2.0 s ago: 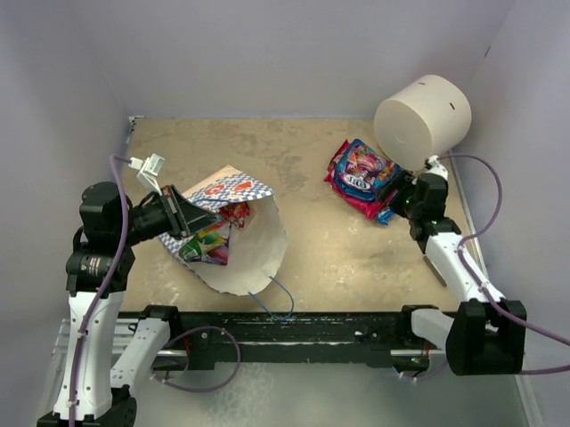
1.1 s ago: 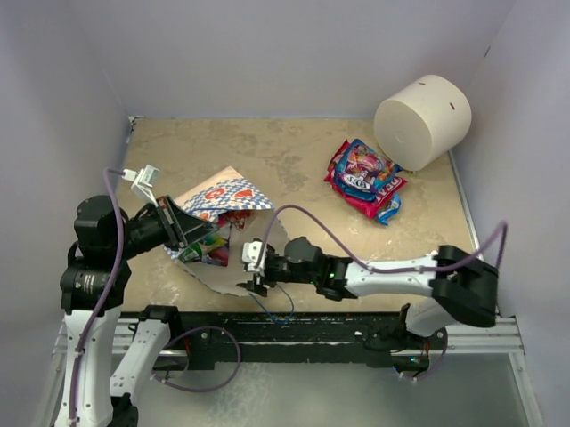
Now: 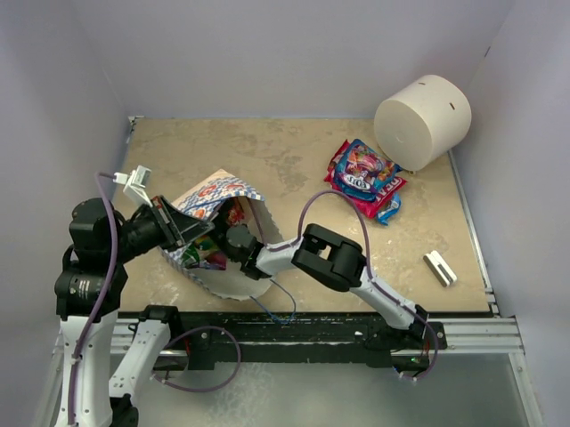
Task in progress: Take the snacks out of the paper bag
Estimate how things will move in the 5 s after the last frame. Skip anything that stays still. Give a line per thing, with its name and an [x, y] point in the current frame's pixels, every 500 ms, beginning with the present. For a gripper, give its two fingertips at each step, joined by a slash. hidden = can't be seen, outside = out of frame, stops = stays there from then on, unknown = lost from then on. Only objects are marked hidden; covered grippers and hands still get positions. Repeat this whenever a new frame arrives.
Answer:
orange snack packet: hidden hidden hidden [240, 246] [240, 232] [264, 237] [347, 222] [405, 212] [401, 216] [408, 220] [408, 220]
small red snack packet: [232, 212] [232, 208] [246, 225] [270, 260] [272, 265] stops
robot's left gripper: [213, 222]/[213, 222] [208, 221]/[208, 221] [210, 197]/[210, 197] [208, 200]/[208, 200] [210, 201]/[210, 201] [210, 197]/[210, 197] [210, 197]/[210, 197] [212, 200]/[212, 200] [216, 209]/[216, 209] stops
robot's right gripper: [185, 210]/[207, 189] [197, 196]/[197, 196] [195, 216]/[195, 216] [223, 241]/[223, 241] [219, 217]/[219, 217] [248, 230]/[248, 230] [339, 185]/[339, 185] [413, 187]/[413, 187] [401, 187]/[412, 191] [378, 163]/[400, 166] [296, 267]/[299, 243]

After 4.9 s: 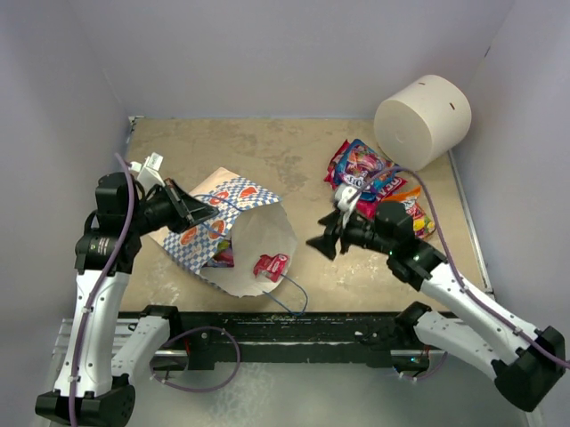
small red snack packet: [271, 267] [270, 267] [267, 267] [272, 260] [279, 251] hidden [392, 205] [389, 206] hidden [389, 204] [389, 204]
robot's left gripper: [217, 210]/[217, 210] [217, 211]/[217, 211] [216, 213]/[216, 213] [216, 213]/[216, 213] [217, 213]/[217, 213] [217, 212]/[217, 212] [217, 214]/[217, 214] [217, 216]/[217, 216] [222, 231]/[222, 231] [220, 236]/[220, 236] [215, 246]/[215, 246]
robot's right gripper: [306, 240]/[317, 222] [271, 292]/[266, 269] [264, 274]/[261, 260] [263, 265]/[263, 265] [275, 258]/[275, 258] [351, 174]/[351, 174] [405, 192]/[405, 192] [383, 185]/[402, 197] [329, 185]/[351, 182] [257, 283]/[261, 253] [224, 274]/[228, 248]

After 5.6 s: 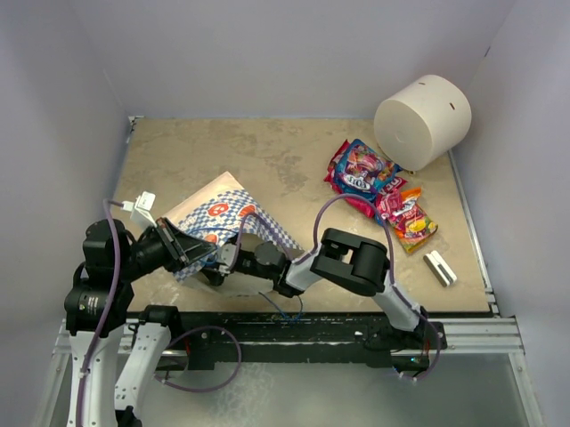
blue checkered paper bag: [232, 238] [226, 233] [220, 229] [214, 236] [216, 240] [216, 241] [216, 240] [216, 238] stops
green snack packet: hidden hidden hidden hidden [223, 262] [220, 263] [221, 264] [226, 271] [252, 259] [307, 207] [357, 168]
robot's left gripper: [215, 244]/[215, 244] [215, 245]/[215, 245] [211, 253]/[211, 253] [211, 259]/[211, 259] [214, 249]/[214, 249] [216, 240]/[216, 240] [218, 234]/[218, 234] [214, 222]/[214, 222] [209, 206]/[209, 206] [208, 197]/[208, 197] [211, 197]/[211, 197]
robot's right gripper: [197, 267]/[205, 235] [192, 256]/[201, 236] [205, 235]/[205, 235] [229, 236]/[229, 236] [242, 255]/[243, 254] [237, 286]/[242, 254] [241, 270]/[245, 256] [243, 263]/[243, 263] [271, 272]/[271, 272] [322, 227]/[322, 227] [382, 173]/[382, 173]

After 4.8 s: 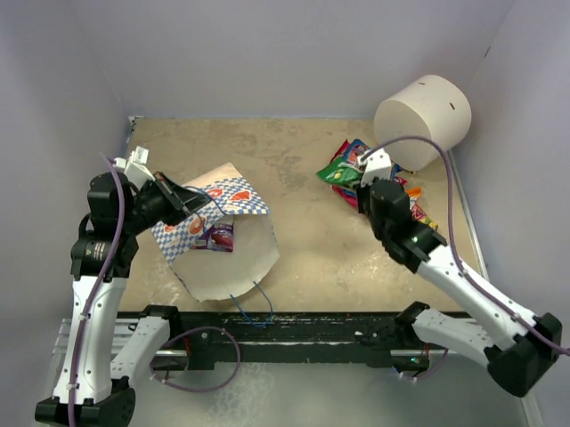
blue checkered paper bag: [218, 234] [218, 235] [218, 235] [219, 233] [221, 231] [224, 231] [224, 231] [224, 231] [224, 231] [222, 230] [220, 222]
orange snack packet: [411, 222] [411, 222] [411, 222] [412, 222] [414, 224] [418, 229] stops
green snack packet: [345, 172] [373, 166] [395, 156] hidden hidden [411, 190] stops
robot's left gripper: [209, 197]/[209, 197] [216, 197]/[216, 197] [218, 199]/[218, 199] [220, 197]/[220, 197] [224, 193]/[224, 193] [222, 209]/[222, 209] [222, 209]/[222, 209] [221, 213]/[221, 213] [221, 221]/[221, 221] [220, 223]/[220, 223] [219, 225]/[219, 225]
robot's right gripper: [362, 184]/[362, 184] [404, 173]/[404, 173] [407, 165]/[407, 165] [410, 169]/[410, 169] [383, 181]/[391, 185] [378, 168]/[402, 172] [285, 201]/[302, 185] [255, 283]/[261, 256] [221, 264]/[233, 237] [212, 253]/[228, 227] [217, 238]/[223, 228]

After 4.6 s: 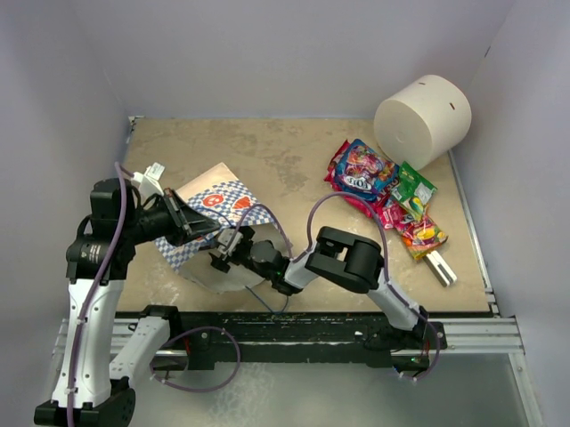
blue checkered paper bag: [222, 230] [219, 221] [221, 226] [219, 236] [219, 235] [217, 233] [216, 231] [216, 231] [216, 230] [218, 216] [219, 213]
purple snack packet: [216, 231] [212, 227] [214, 229] [236, 246] [235, 249] [234, 250] [233, 250] [235, 248] [242, 248] [279, 253] [342, 216]
robot's left gripper: [219, 224]/[219, 224] [219, 225]/[219, 225] [216, 227]/[216, 227] [215, 224]/[215, 224] [217, 222]/[217, 222] [218, 222]/[218, 222] [219, 222]/[219, 222] [219, 219]/[219, 219] [222, 202]/[222, 202] [227, 180]/[227, 180] [228, 164]/[228, 164]
robot's right gripper: [210, 251]/[226, 225] [218, 235]/[222, 229] [224, 234]/[224, 234] [255, 263]/[257, 258] [222, 263]/[227, 237] [215, 265]/[216, 242] [219, 255]/[219, 248] [224, 251]/[224, 251] [241, 260]/[241, 260] [279, 252]/[279, 252] [339, 198]/[339, 198]

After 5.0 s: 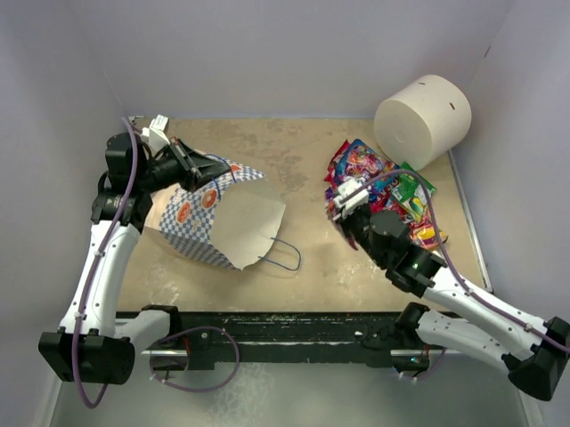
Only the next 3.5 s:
blue checkered paper bag: [216, 213] [259, 213] [242, 213] stops
green snack packet: [413, 189] [413, 189] [413, 189] [414, 193] [415, 196] [417, 199] [419, 203] [420, 206]
purple snack packet: [342, 216] hidden hidden hidden [397, 193] stops
robot's left gripper: [228, 166]/[228, 166] [237, 133]/[237, 133] [209, 186]/[210, 186] [187, 200]/[211, 184] [174, 195]/[202, 181] [174, 199]/[201, 186] [163, 194]/[193, 181] [158, 187]/[190, 176]
robot's right gripper: [335, 201]/[335, 201] [373, 162]/[373, 162] [387, 161]/[387, 161] [412, 147]/[412, 147] [387, 162]/[387, 162] [370, 176]/[370, 176] [361, 177]/[387, 172] [354, 157]/[385, 157]

